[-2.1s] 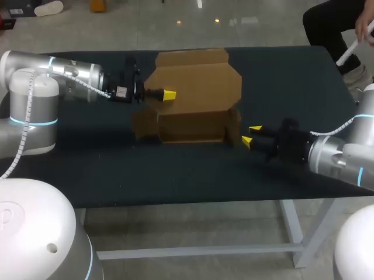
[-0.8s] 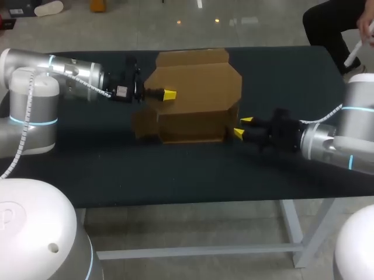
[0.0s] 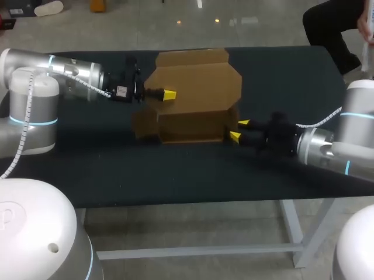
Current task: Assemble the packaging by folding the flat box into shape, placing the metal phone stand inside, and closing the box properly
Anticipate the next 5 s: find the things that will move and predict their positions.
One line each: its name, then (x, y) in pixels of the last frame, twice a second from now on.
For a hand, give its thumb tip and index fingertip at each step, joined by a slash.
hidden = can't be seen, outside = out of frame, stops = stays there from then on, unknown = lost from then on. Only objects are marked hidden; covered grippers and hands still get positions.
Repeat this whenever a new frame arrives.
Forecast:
rolled white paper: (369, 38) (368, 37) (361, 41) (360, 39) (360, 38) (361, 37) (362, 37) (360, 40) (358, 43) (359, 42) (360, 41)
human hand: (370, 37)/(368, 42) (370, 36)/(367, 41) (368, 34)/(361, 40) (365, 33)/(359, 39) (364, 33)/(358, 39) (364, 33)/(358, 38) (365, 32)/(359, 38) (366, 33)/(360, 38) (367, 34)/(361, 38) stops
robot's right gripper: (239, 129) (230, 131) (222, 132) (227, 141) (239, 143) (250, 137) (254, 129) (245, 123) (237, 121) (230, 123) (227, 125)

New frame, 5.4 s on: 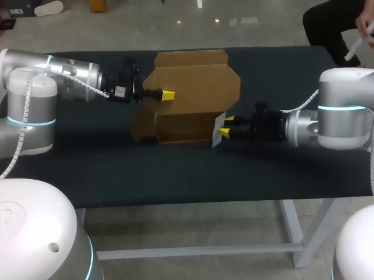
cardboard box: (188, 99) (188, 99) (188, 98) (188, 98) (188, 97) (188, 97) (188, 97) (188, 97) (187, 97) (188, 94) (188, 109)
robot's left gripper: (169, 94) (169, 94) (170, 94) (170, 94) (169, 94) (170, 94) (169, 94) (169, 94) (169, 95) (170, 95) (168, 105)
robot's right gripper: (226, 126) (226, 129) (226, 126) (224, 125) (224, 124) (223, 123) (222, 120) (223, 119) stops

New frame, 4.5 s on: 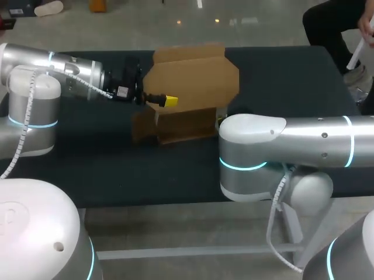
cardboard box: (188, 94) (188, 109) (188, 121) (190, 124) (191, 124) (193, 124) (205, 117) (210, 109) (213, 103) (210, 96) (204, 94)
human hand: (370, 36)/(366, 43) (370, 36)/(366, 42) (370, 35)/(365, 41) (365, 33)/(359, 39) (362, 33)/(356, 39) (361, 34)/(355, 41) (364, 36)/(358, 42) (364, 36)/(359, 42) (364, 36)/(359, 42) outside outside
robot's left gripper: (170, 95) (168, 105) (163, 110) (153, 117) (139, 118) (136, 116) (132, 119) (126, 117) (123, 113) (121, 112) (119, 111)
robot's right gripper: (224, 118) (224, 117) (225, 118) (226, 120) (225, 118) (227, 116) (236, 114) (240, 113) (238, 113) (240, 113) (241, 118)

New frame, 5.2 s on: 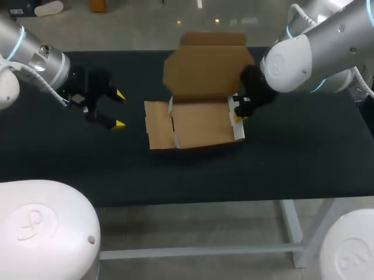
cardboard box: (201, 94) (197, 101) (193, 107) (191, 108) (188, 109) (188, 111) stops
robot's right gripper: (240, 118) (237, 126) (237, 133) (233, 135) (230, 134) (229, 133) stops

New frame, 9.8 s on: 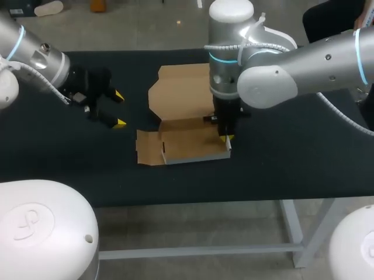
rolled white paper: (362, 36) (368, 35) (370, 32) (370, 29) hidden hidden (366, 26) (365, 25) (364, 23) (368, 20) (352, 19)
human hand: (361, 36)/(356, 42) (365, 36)/(359, 42) (367, 36)/(362, 42) (368, 36)/(362, 42) (361, 34)/(352, 35) (362, 35)/(354, 36) (363, 35)/(356, 37) (364, 35)/(357, 38) (365, 35)/(358, 38) (367, 36)/(361, 39) (368, 33)/(362, 36)
robot's left gripper: (119, 111) (122, 120) (122, 125) (127, 135) (132, 142) (133, 145) (137, 147) (143, 140) (153, 134) (157, 133) (137, 134)

